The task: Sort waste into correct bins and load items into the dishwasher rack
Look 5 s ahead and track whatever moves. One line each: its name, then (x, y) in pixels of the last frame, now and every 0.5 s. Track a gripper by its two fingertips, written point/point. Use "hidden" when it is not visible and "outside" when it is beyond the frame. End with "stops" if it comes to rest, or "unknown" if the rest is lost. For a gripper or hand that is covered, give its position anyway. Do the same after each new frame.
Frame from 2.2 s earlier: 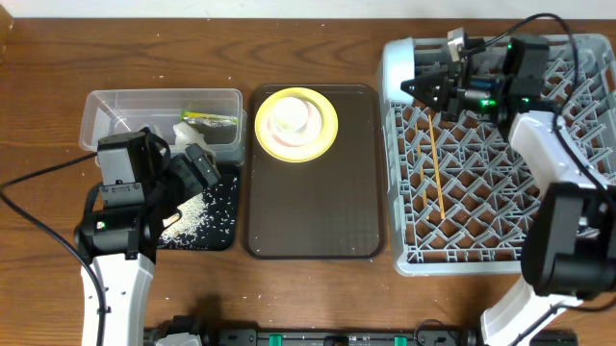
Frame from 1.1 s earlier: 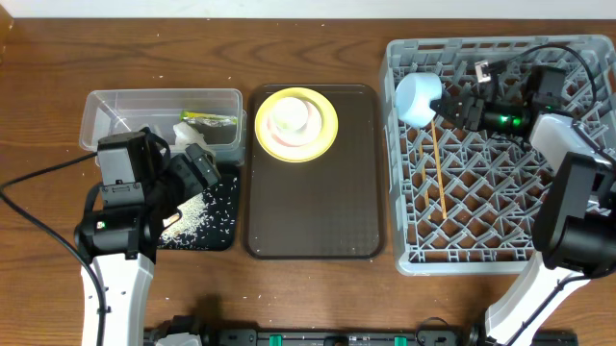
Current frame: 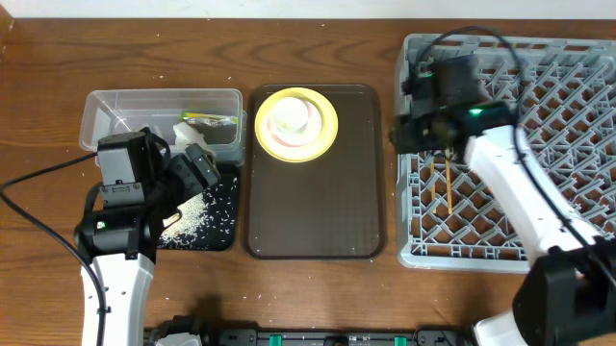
light blue bowl: hidden (442, 93) (442, 93) (441, 94) (441, 94) (440, 94) (437, 95) (427, 98) stops
grey dishwasher rack: (518, 153) (518, 153) (518, 153) (518, 153) (518, 153) (517, 153) (514, 154) (506, 155) stops
robot's right gripper: (390, 137)/(410, 134) (396, 139)/(413, 137) (401, 142)/(411, 142) (405, 150)/(413, 150) (404, 154)/(408, 154) (403, 155)/(408, 155) (403, 155)/(404, 155) (390, 160)/(392, 160) (390, 160)/(392, 160) (391, 162)/(392, 162) (388, 166)/(394, 166)

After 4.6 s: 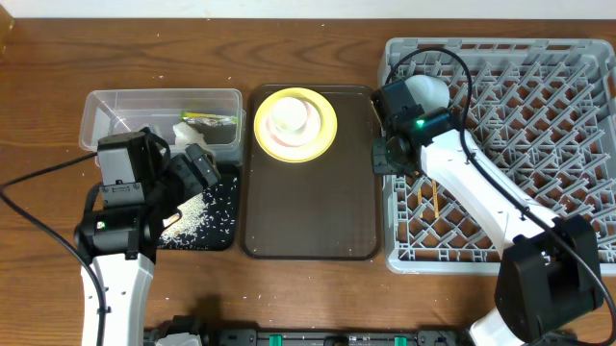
robot's right gripper: (392, 162)/(392, 162) (388, 166)/(394, 165) (378, 140)/(391, 136) (321, 107)/(331, 100) (279, 136)/(289, 122) (277, 137)/(287, 124) (281, 142)/(290, 129) (285, 136)/(289, 132) (296, 102)/(296, 102) (313, 118)/(322, 111) (288, 177)/(294, 169)

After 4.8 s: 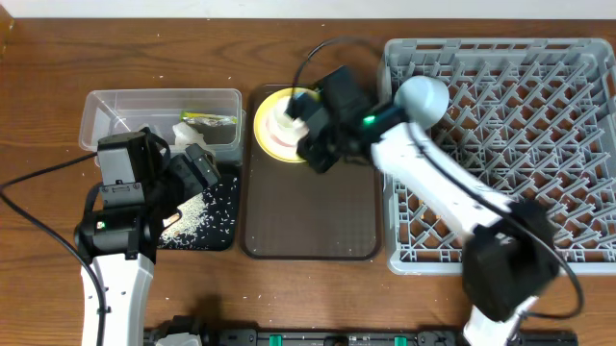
white cup: (292, 113) (292, 113) (292, 113) (292, 112) (292, 112) (292, 112) (295, 115) (311, 123) hidden hidden hidden
pink bowl: (294, 122) (294, 122) (294, 122) (294, 121) (294, 121) (294, 120) (298, 122) (314, 132) hidden hidden hidden
yellow plate: (295, 125) (295, 125) (295, 125) (295, 124) (295, 123) (295, 123) (299, 125) (318, 139) (319, 157) (313, 165) (312, 165)
robot's right gripper: (297, 160)/(305, 152) (287, 176)/(293, 168) (289, 174)/(294, 166) (290, 168)/(295, 160) (289, 166)/(294, 158) (288, 163)/(293, 154) (294, 163)/(297, 157) (306, 175)/(307, 173) (296, 198)/(298, 194) (289, 201)/(294, 192) (293, 178)/(296, 173)

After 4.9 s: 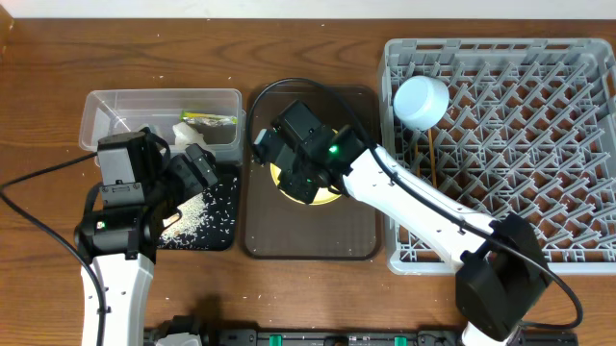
robot's right gripper: (290, 181)/(294, 173) (299, 168)/(302, 164) (302, 161)/(305, 157) (306, 161)/(309, 156) (302, 158)/(307, 152) (301, 155)/(307, 146) (303, 160)/(309, 152) (301, 166)/(307, 158) (302, 167)/(308, 159) (301, 168)/(306, 162) (303, 169)/(307, 165)

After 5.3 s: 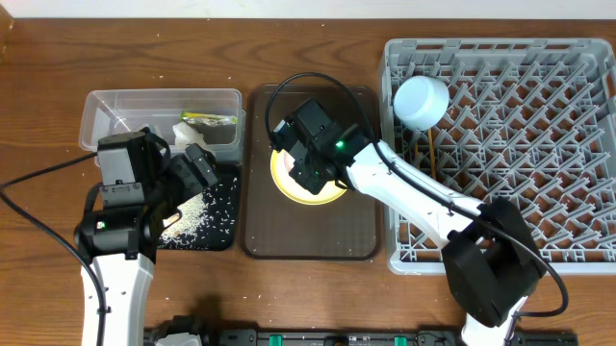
white cup: hidden hidden (374, 127) (386, 144) (391, 152) (401, 141) (411, 137) (414, 143) (414, 154) (414, 160) (414, 160)
robot's right gripper: (305, 167)/(305, 167) (297, 157)/(297, 157) (380, 128)/(380, 128) (397, 148)/(397, 148) (403, 149)/(403, 149) (403, 152)/(403, 152) (415, 163)/(415, 163) (419, 173)/(421, 174) (425, 178)/(430, 179) (442, 166)/(448, 167) (387, 154)/(395, 151)

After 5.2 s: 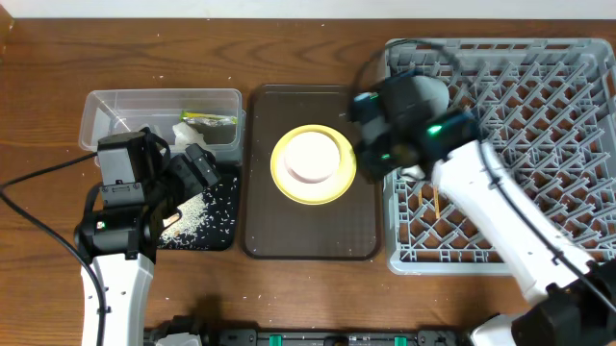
pink bowl: (311, 158) (311, 158) (311, 158) hidden hidden hidden (309, 150) (400, 101) (439, 98) (453, 109) (460, 114)
robot's right gripper: (355, 159)/(364, 153) (333, 149)/(343, 142) (300, 180)/(309, 170) (297, 185)/(300, 182) (300, 188)/(302, 185) (301, 186)/(301, 186) (292, 173)/(292, 173) (390, 106)/(390, 106) (453, 100)/(453, 100) (463, 105)/(463, 105) (469, 111)/(469, 111)

